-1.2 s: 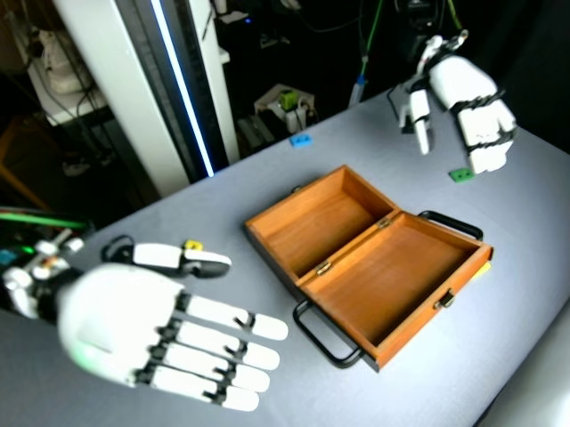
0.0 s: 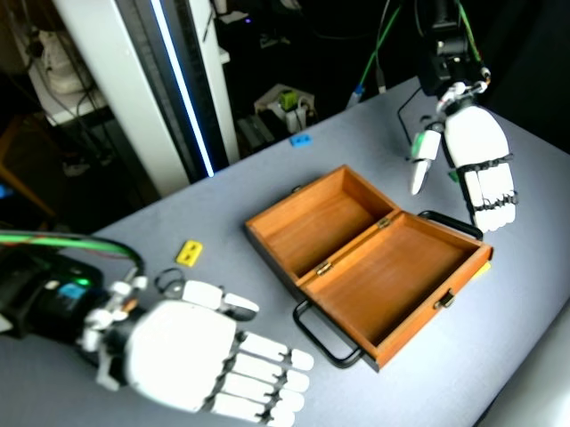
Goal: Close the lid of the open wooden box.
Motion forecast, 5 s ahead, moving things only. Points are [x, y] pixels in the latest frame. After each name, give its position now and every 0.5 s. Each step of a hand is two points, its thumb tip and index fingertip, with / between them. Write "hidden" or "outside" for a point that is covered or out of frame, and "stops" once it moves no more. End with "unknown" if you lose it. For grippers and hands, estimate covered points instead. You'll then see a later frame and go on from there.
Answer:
wooden box with hinged lid: [363, 260] [363, 260] [363, 259] [360, 251] [358, 237] [358, 230] [358, 230] [357, 228] [353, 221] [349, 214] [343, 202]
left robot hand: [257, 310]/[312, 363] [268, 309]/[321, 361] [276, 306]/[327, 358] [278, 298]/[329, 350] [278, 286]/[333, 337] [279, 276]/[337, 326] [269, 274]/[325, 323] [251, 265]/[302, 307] [258, 258]/[310, 301] [265, 250]/[317, 294] [262, 220]/[319, 256]
right robot hand: [414, 193]/[482, 230] [408, 202]/[476, 238] [405, 204]/[470, 238] [402, 191]/[465, 227] [402, 181]/[464, 219] [414, 181]/[471, 216] [424, 173]/[477, 204] [402, 178]/[454, 212] [398, 179]/[451, 211] [394, 179]/[447, 210] [391, 166]/[444, 202]

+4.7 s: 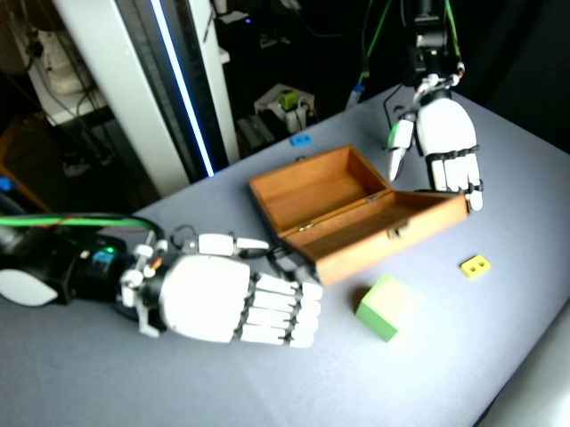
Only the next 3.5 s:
wooden box with hinged lid: [347, 212] [339, 195] [331, 178] [328, 176] [324, 174] [322, 175] [320, 178] [319, 181]
left robot hand: [268, 247]/[321, 292] [257, 202]/[318, 233] [247, 156]/[314, 173] [240, 146]/[310, 160] [232, 137]/[305, 147] [231, 134]/[305, 144] [237, 141]/[310, 156] [244, 149]/[314, 167]
right robot hand: [392, 180]/[446, 210] [390, 157]/[443, 197] [388, 133]/[440, 183] [387, 135]/[436, 181] [386, 137]/[431, 178] [390, 132]/[439, 163] [404, 119]/[467, 130] [418, 105]/[494, 97]

